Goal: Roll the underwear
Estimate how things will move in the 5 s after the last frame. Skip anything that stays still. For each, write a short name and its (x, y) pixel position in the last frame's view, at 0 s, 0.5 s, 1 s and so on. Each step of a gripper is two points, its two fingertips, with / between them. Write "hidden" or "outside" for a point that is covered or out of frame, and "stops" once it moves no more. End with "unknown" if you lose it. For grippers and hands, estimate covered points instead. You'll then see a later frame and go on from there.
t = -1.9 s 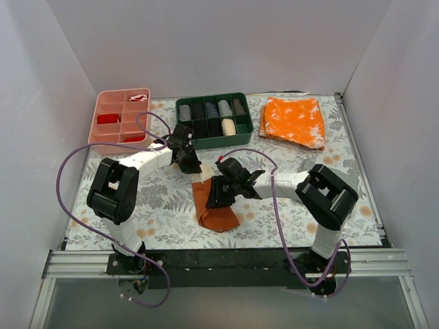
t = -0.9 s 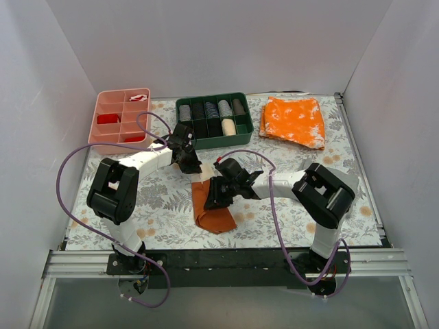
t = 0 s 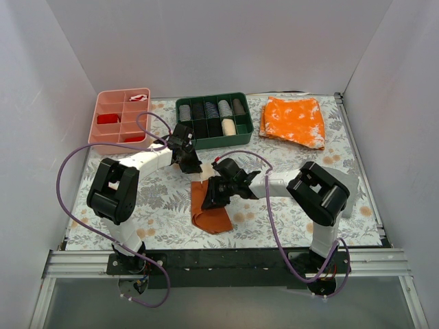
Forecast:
robot's left gripper: (200, 171)/(202, 171) (200, 171)/(202, 171) (201, 170)/(202, 169) (205, 169)/(206, 169) (211, 167)/(213, 166) (207, 164)/(208, 163) (202, 165)/(204, 165) (204, 163)/(205, 162) (198, 162)/(199, 162) (190, 161)/(192, 161) (202, 161)/(203, 160)
robot's right gripper: (202, 207)/(204, 207) (202, 206)/(202, 206) (207, 204)/(207, 204) (216, 203)/(216, 203) (218, 203)/(218, 203) (217, 202)/(217, 202) (215, 203)/(215, 203) (215, 202)/(215, 202) (210, 201)/(210, 201) (202, 195)/(202, 195) (211, 200)/(211, 200)

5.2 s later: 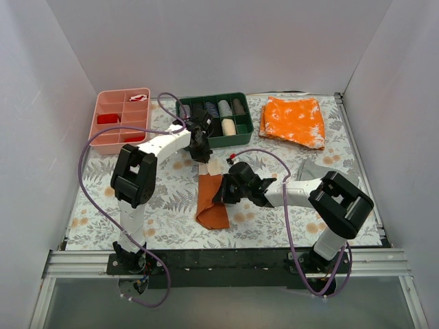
robot's left gripper: (205, 162)/(206, 161) (211, 162)/(212, 161) (215, 164)/(217, 163) (219, 163)/(220, 163) (218, 160)/(224, 159) (207, 154)/(220, 150) (198, 185)/(204, 183) (207, 187)/(211, 185) (208, 194)/(211, 193) (209, 196)/(212, 194) (201, 187)/(206, 184)
robot's right gripper: (213, 200)/(213, 200) (216, 201)/(216, 201) (218, 202)/(218, 202) (217, 203)/(217, 203) (221, 193)/(230, 195) (246, 192)/(246, 192) (228, 165)/(228, 165) (220, 167)/(220, 167) (222, 166)/(222, 166) (222, 166)/(222, 166) (212, 157)/(212, 157)

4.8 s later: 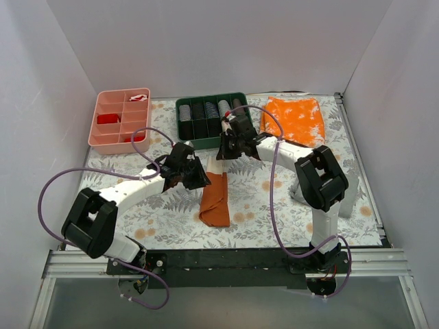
rust-orange underwear with cream waistband: (215, 194) (215, 194) (215, 194) (215, 194) (215, 194) (215, 194) (215, 194) (220, 195) (230, 198) (233, 200) (233, 201)
robot's left gripper: (205, 185)/(210, 183) (192, 197)/(197, 195) (191, 197)/(196, 195) (190, 198)/(195, 196) (189, 198)/(197, 194) (190, 200)/(204, 194) (198, 205)/(211, 199) (210, 219)/(223, 213) (242, 223)/(257, 221) (237, 206)/(254, 207) (236, 160)/(252, 160)
robot's right gripper: (217, 158)/(217, 158) (207, 162)/(207, 162) (209, 162)/(209, 162) (210, 165)/(210, 165) (210, 158)/(215, 157) (241, 187)/(253, 186) (247, 197)/(258, 197) (248, 201)/(259, 201) (271, 193)/(285, 195) (272, 207)/(285, 210) (254, 218)/(270, 221)

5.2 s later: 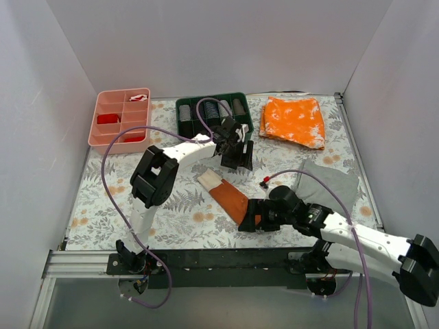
robot's left gripper: (237, 168)/(252, 169) (232, 171)/(246, 172) (227, 174)/(241, 175) (219, 180)/(234, 181) (209, 190)/(225, 190) (204, 199)/(220, 198) (201, 210)/(217, 207) (206, 197)/(222, 195) (207, 207)/(223, 205) (208, 213)/(223, 209) (206, 218)/(222, 213)
robot's right gripper: (238, 228)/(255, 227) (215, 230)/(233, 225) (214, 231)/(233, 227) (222, 229)/(241, 224) (235, 221)/(255, 216) (239, 208)/(259, 203) (238, 189)/(257, 184) (246, 195)/(266, 197) (238, 188)/(256, 193) (228, 176)/(246, 179) (225, 169)/(243, 167)

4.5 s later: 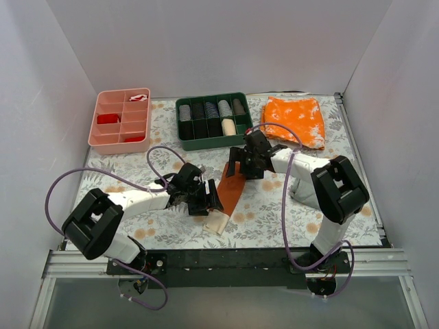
robot's left gripper: (208, 214)/(223, 209) (205, 217)/(221, 212) (207, 210)/(220, 206) (212, 210)/(221, 208) (213, 210)/(216, 209) (204, 212)/(215, 209) (215, 210)/(224, 207) (219, 210)/(224, 208) (216, 211)/(224, 207) (219, 212)/(225, 208) (219, 211)/(222, 210)
robot's right gripper: (227, 175)/(246, 178) (226, 168)/(244, 167) (243, 178)/(263, 177) (248, 192)/(267, 190) (247, 201)/(264, 197) (246, 208)/(264, 203) (238, 212)/(254, 209) (232, 212)/(243, 210) (233, 211)/(239, 211) stops

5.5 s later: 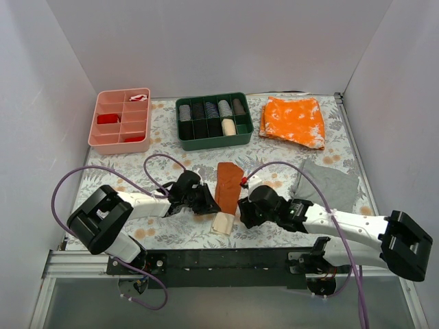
robot's left gripper: (217, 210)/(219, 210) (215, 210)/(216, 209) (213, 208)/(215, 208) (213, 208)/(215, 208) (213, 208)/(214, 208) (212, 208)/(214, 208) (207, 206)/(212, 204) (197, 204)/(207, 200) (191, 206)/(201, 202) (190, 209)/(199, 205) (194, 215)/(201, 213)
robot's right gripper: (240, 219)/(251, 213) (235, 233)/(244, 220) (231, 238)/(236, 223) (223, 238)/(226, 224) (219, 234)/(220, 228) (218, 230)/(218, 230) (217, 230)/(217, 230) (219, 229)/(219, 229) (219, 217)/(219, 217) (222, 213)/(222, 213) (223, 207)/(223, 207)

